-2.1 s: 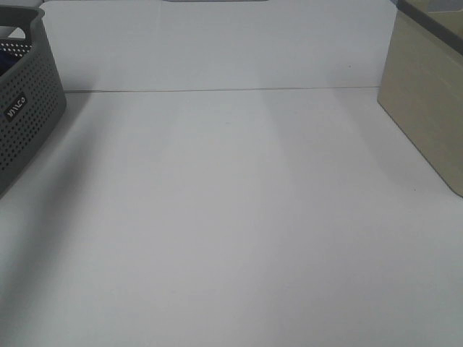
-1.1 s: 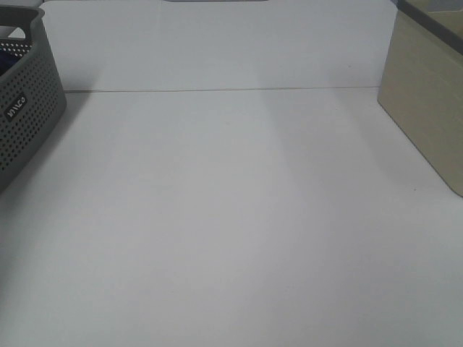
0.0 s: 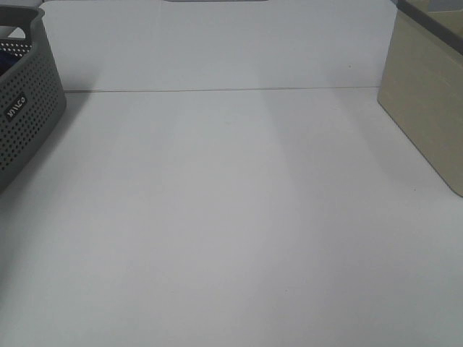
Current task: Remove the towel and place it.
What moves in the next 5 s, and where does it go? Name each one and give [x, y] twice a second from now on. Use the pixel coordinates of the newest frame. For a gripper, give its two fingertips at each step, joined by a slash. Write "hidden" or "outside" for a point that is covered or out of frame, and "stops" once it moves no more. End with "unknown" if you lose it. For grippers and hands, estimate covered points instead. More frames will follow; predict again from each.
blue towel: [7, 61] [7, 61] [7, 60] [13, 54] [41, 52] [72, 59] [92, 69] [111, 75] [120, 78] [122, 78] [124, 78]
right gripper: outside outside outside outside outside outside [331, 141]/[352, 110] [282, 126]/[300, 98] [200, 130]/[219, 102] [189, 128]/[203, 107] [194, 126]/[199, 118]

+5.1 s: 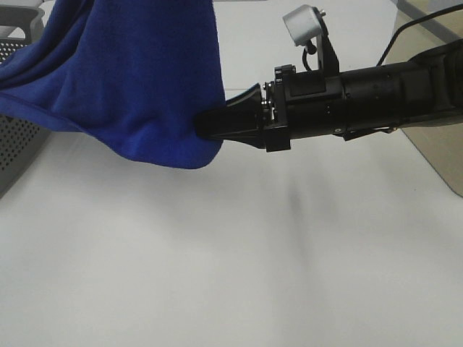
blue towel: [124, 78] [132, 77] [139, 76] [206, 68] [260, 98] [251, 85] [241, 72] [237, 76] [233, 75] [227, 64] [219, 58]
right gripper: [195, 126]/[198, 120] [210, 118]/[212, 113] [225, 111]/[226, 106] [341, 14]/[343, 10] outside outside outside outside outside outside outside

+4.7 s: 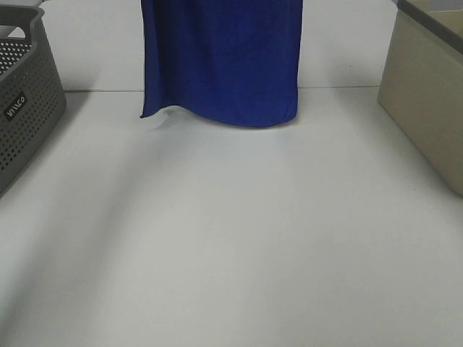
blue towel: [223, 58] [216, 58] [231, 60] [244, 61] [211, 61] [198, 75] [205, 80] [214, 101] [229, 143] [245, 185] [227, 229]
left gripper: outside outside outside outside outside outside outside outside outside [25, 198]/[30, 191] [46, 326]/[52, 320]

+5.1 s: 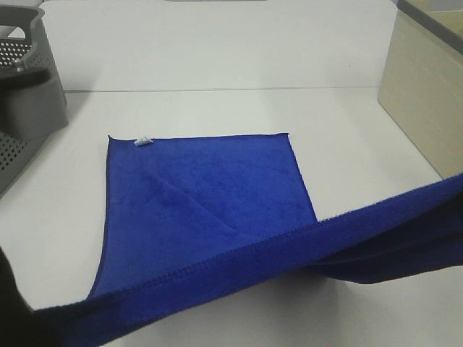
blue towel: [224, 235] [214, 256] [218, 253] stops

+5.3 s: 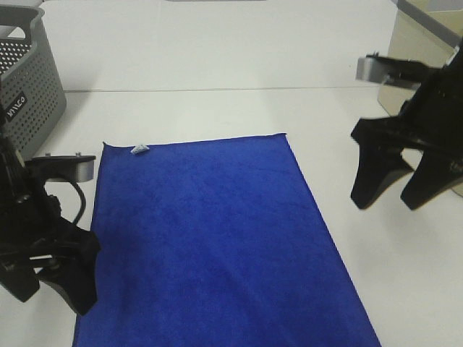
left gripper: [25, 300]/[85, 313] [47, 200]/[99, 202] [63, 156]/[111, 156] [64, 151]/[110, 150] [62, 157]/[106, 153] [70, 159]/[113, 156] [77, 160]/[120, 158] [87, 161]/[129, 160] [101, 159]/[145, 159] [107, 159]/[144, 159] [116, 160]/[138, 160]
right gripper: [360, 207]/[410, 207] [331, 133]/[372, 137] [305, 117]/[341, 120] [298, 122]/[330, 127] [297, 134]/[326, 141] [292, 138]/[323, 145] [288, 143]/[319, 148] [280, 146]/[311, 150] [260, 144]/[291, 144] [260, 144]/[285, 143] [270, 144]/[281, 142]

